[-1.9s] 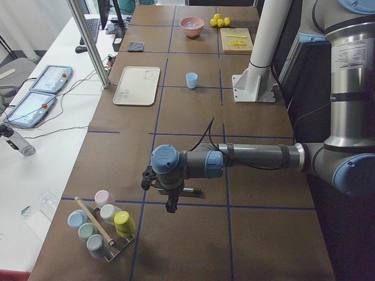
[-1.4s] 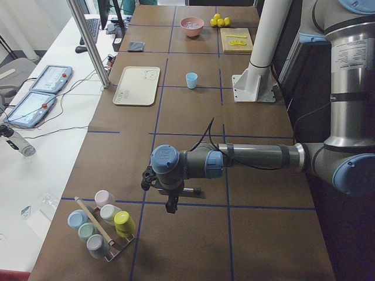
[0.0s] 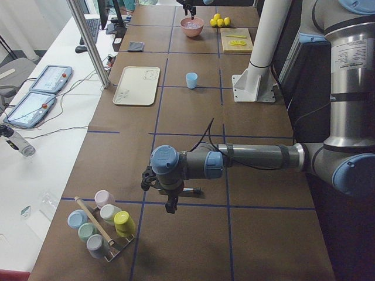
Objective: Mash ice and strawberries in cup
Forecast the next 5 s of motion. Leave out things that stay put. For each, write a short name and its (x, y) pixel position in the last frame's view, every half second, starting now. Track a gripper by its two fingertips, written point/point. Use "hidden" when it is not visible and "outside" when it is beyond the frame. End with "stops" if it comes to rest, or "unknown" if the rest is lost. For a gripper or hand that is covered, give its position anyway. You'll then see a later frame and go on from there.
ice cube: (191, 26) (191, 26) (191, 26) (191, 26) (191, 26) (190, 26) (186, 26) (183, 26) (181, 31) (185, 51) (188, 64)
robot's right gripper: (194, 20)/(189, 16) (193, 25)/(187, 22) (193, 28)/(188, 24) (193, 28)/(189, 25) (193, 28)/(189, 26) (192, 28)/(190, 27) (188, 23)/(187, 21) (182, 18)/(182, 16) (182, 31)/(182, 30) (188, 52)/(188, 49) (189, 70)/(190, 68)

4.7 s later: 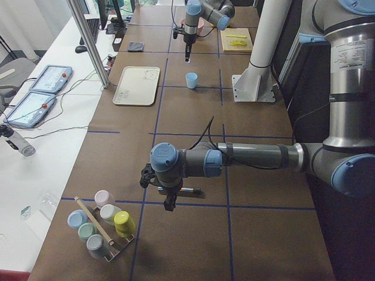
ice cube: (187, 60) (189, 67) (191, 75) hidden hidden hidden hidden hidden hidden hidden hidden
robot's right gripper: (188, 61)/(189, 58) (191, 74)/(192, 71) (193, 76)/(193, 72) (192, 76)/(192, 68) (184, 64)/(184, 56) (183, 41)/(182, 34) (189, 28)/(187, 22) (192, 22)/(191, 16) (190, 22)/(191, 17) (189, 24)/(191, 20) (191, 26)/(192, 23)

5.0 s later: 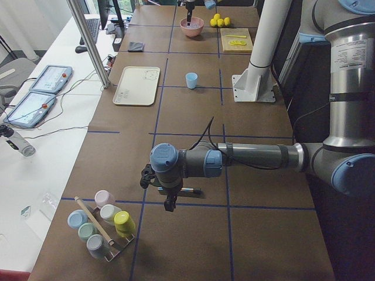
ice cube: (189, 25) (189, 24) (189, 22) (188, 22) (182, 22) (182, 32) (185, 49) (188, 66) (193, 75) hidden hidden
robot's right gripper: (191, 26)/(192, 23) (192, 26)/(192, 23) (193, 26)/(193, 24) (191, 23)/(191, 22) (184, 23)/(184, 22) (179, 32)/(179, 31) (185, 53)/(185, 52) (190, 72)/(190, 70) (194, 77)/(194, 75) (194, 79)/(195, 72) (190, 76)/(191, 68)

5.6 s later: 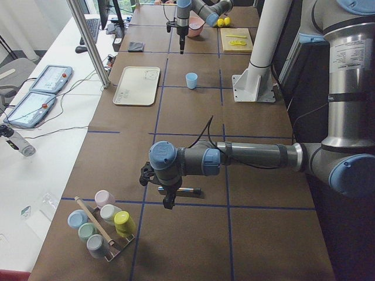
robot's right gripper: (183, 57)/(183, 50) (184, 37)/(182, 31) (190, 21)/(186, 16) (196, 19)/(192, 14) (196, 21)/(192, 17) (197, 24)/(193, 20) (198, 27)/(194, 23) (198, 28)/(195, 24) (197, 27)/(196, 26) (196, 25)/(195, 24) (189, 20)/(189, 19)

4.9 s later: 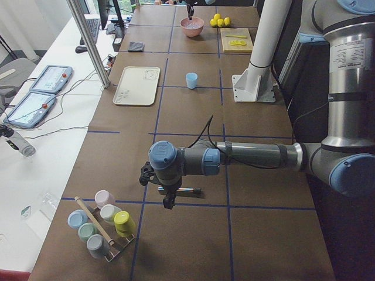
ice cube: (190, 19) (187, 27) (184, 34) (182, 44) (186, 61) (188, 71) (190, 74) hidden hidden hidden hidden
robot's left gripper: (172, 205)/(179, 184) (172, 204)/(179, 184) (172, 204)/(179, 184) (173, 205)/(179, 185) (173, 205)/(179, 184) (173, 206)/(179, 185) (173, 206)/(179, 185) (173, 205)/(179, 185) (170, 202)/(177, 182) (168, 198)/(175, 178) (164, 195)/(173, 176)
robot's right gripper: (192, 21)/(191, 19) (183, 22)/(183, 20) (181, 29)/(181, 28) (183, 44)/(184, 42) (186, 62)/(187, 60) (190, 74)/(191, 71) (191, 76)/(193, 73) (189, 76)/(192, 68) (175, 60)/(177, 53) (169, 36)/(169, 30) (180, 14)/(177, 9)

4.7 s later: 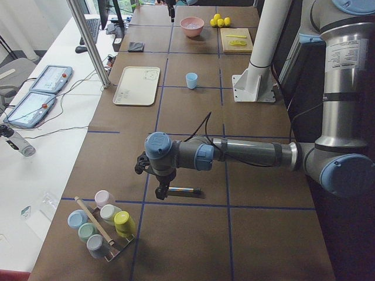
red strawberry: hidden hidden hidden hidden hidden (189, 159) (189, 159) (189, 159) (189, 159) (187, 156) (183, 147)
robot's left gripper: (165, 196)/(174, 177) (161, 193)/(170, 175) (154, 188)/(165, 170) (153, 181)/(162, 163) (164, 165)/(171, 149) (174, 164)/(179, 149) (180, 166)/(184, 152) (183, 166)/(187, 153) (187, 166)/(190, 156) (188, 164)/(189, 158) (185, 155)/(186, 150)
robot's right gripper: (173, 25)/(171, 19) (186, 8)/(182, 3) (197, 2)/outside stops

